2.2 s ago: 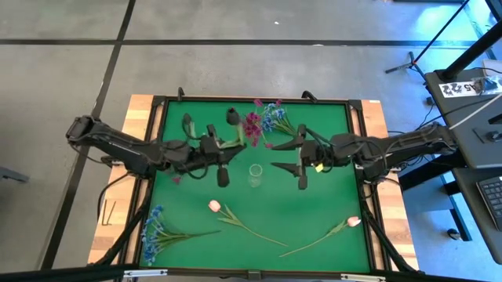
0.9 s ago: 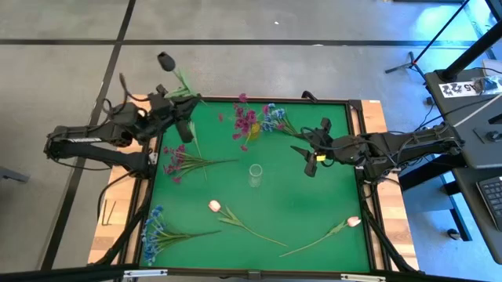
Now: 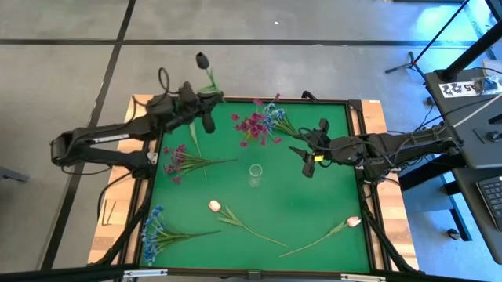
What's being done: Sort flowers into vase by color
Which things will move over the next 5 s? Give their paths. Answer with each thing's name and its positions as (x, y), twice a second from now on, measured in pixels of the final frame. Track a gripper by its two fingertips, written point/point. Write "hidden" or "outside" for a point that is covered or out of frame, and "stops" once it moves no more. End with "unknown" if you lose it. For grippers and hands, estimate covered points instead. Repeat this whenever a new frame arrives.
black tulip: (214, 85) (233, 87) (240, 92) (242, 100) (238, 108) stops
robot's left gripper: (224, 94)/(224, 94) (243, 99)/(243, 100) (247, 106)/(247, 106) (248, 108)/(248, 110) (242, 111)/(245, 115) (240, 116)/(245, 124) (235, 123)/(240, 132) (223, 111)/(230, 118) (217, 109)/(224, 117) (216, 110)/(220, 116) (220, 107)/(225, 113)

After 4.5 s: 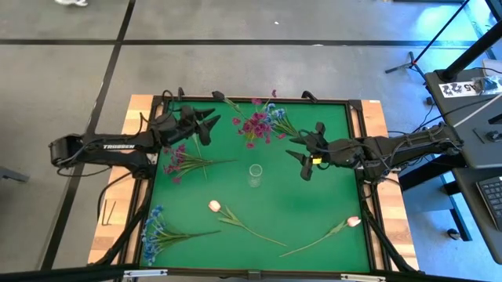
black tulip: (235, 110) (235, 110) (235, 110) (235, 110) (239, 111) (242, 112) (246, 113) (248, 110) (249, 110) (251, 112) (253, 113)
purple flower bunch: (257, 124) (257, 124) (257, 124) (257, 124) (261, 122) (264, 121) (267, 119) (260, 121) (260, 121) (270, 116) (276, 114)
yellow vase: (253, 130) (253, 130) (253, 130) (253, 130) (254, 128) (256, 127) (257, 125) (254, 129) (254, 129) (259, 127) (264, 122)
robot's left gripper: (216, 110)/(220, 116) (220, 107)/(225, 113) (225, 99)/(230, 104) (227, 99)/(229, 101) (238, 104)/(238, 104) (240, 108)/(241, 108) (241, 105)/(241, 105) (244, 100)/(244, 100) (245, 102)/(245, 103) (248, 108)/(249, 108) (248, 108)/(248, 108)

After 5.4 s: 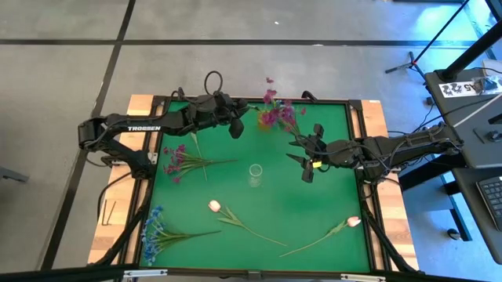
blue flower bunch: (290, 125) (290, 125) (290, 125) (290, 125) (290, 125) (290, 125) (290, 125) (291, 124) (293, 123) (295, 121) (303, 113)
robot's left gripper: (246, 106)/(249, 109) (237, 105)/(242, 112) (223, 109)/(228, 117) (222, 123)/(225, 130) (224, 133)/(225, 138) (224, 135)/(226, 140) stops
robot's right gripper: (286, 154)/(289, 144) (287, 154)/(290, 144) (296, 153)/(300, 143) (308, 150)/(313, 142) (304, 150)/(309, 143) (304, 137)/(310, 131) (299, 138)/(304, 133) (298, 140)/(304, 136) (301, 139)/(301, 139) (302, 136)/(302, 136) (312, 130)/(312, 130)

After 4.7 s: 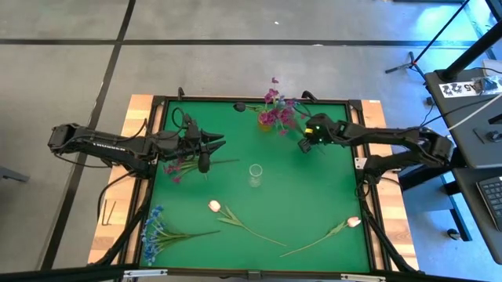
blue flower bunch: (296, 121) (308, 109) (320, 96) (324, 93) (324, 97) (307, 115) (288, 133) (279, 138) (275, 139) (275, 139) (271, 138)
robot's left gripper: (224, 137)/(225, 142) (224, 137)/(225, 142) (224, 137)/(225, 142) (224, 138)/(226, 143) (224, 139)/(226, 144) (225, 145)/(226, 150) (230, 153)/(231, 159) (238, 161)/(238, 167) (251, 160)/(251, 166) (263, 154)/(264, 165) (263, 150)/(264, 164)
robot's right gripper: (304, 135)/(304, 135) (316, 126)/(316, 126) (324, 119)/(324, 119) (324, 121)/(324, 121) (322, 124)/(322, 124) (301, 144)/(301, 144) (283, 156)/(283, 156) (274, 161)/(275, 161) (273, 162)/(273, 161) stops

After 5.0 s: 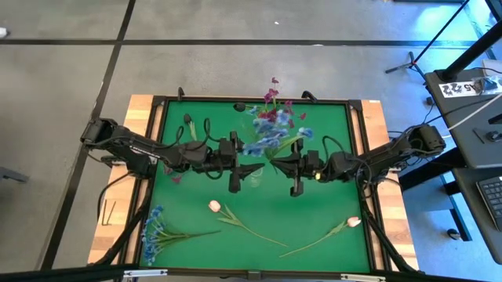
blue flower bunch: (271, 138) (258, 144) (258, 141) (259, 143) (259, 143) (256, 141) (258, 140) (260, 142) (264, 147) (266, 151) (265, 153)
robot's left gripper: (263, 150)/(264, 164) (262, 150)/(264, 163) (263, 155)/(263, 159) (263, 157)/(263, 158) (263, 158)/(263, 159) (257, 156)/(257, 156) (256, 153)/(256, 153) (255, 155)/(255, 155) (259, 159)/(259, 159) stops
robot's right gripper: (270, 161)/(270, 161) (265, 164)/(265, 164) (264, 165)/(264, 165) (264, 164)/(264, 163) (263, 170)/(264, 159) (274, 167)/(275, 153) (284, 160)/(287, 147) (287, 159)/(289, 146) (296, 158)/(298, 145) (303, 167)/(305, 154) (317, 164)/(318, 151)

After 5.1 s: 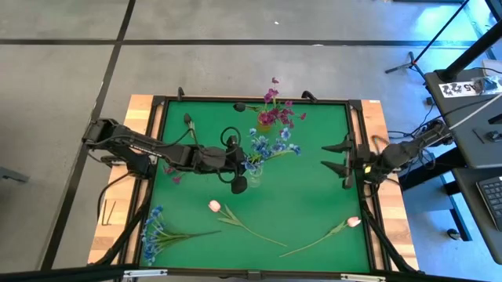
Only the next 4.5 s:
robot's left gripper: (260, 162)/(260, 162) (257, 163)/(257, 164) (257, 160)/(258, 163) (257, 163)/(258, 170) (255, 164)/(257, 172) (249, 163)/(251, 172) (241, 160)/(243, 169) (229, 158)/(231, 166) (225, 157)/(227, 165) (219, 160)/(222, 165)

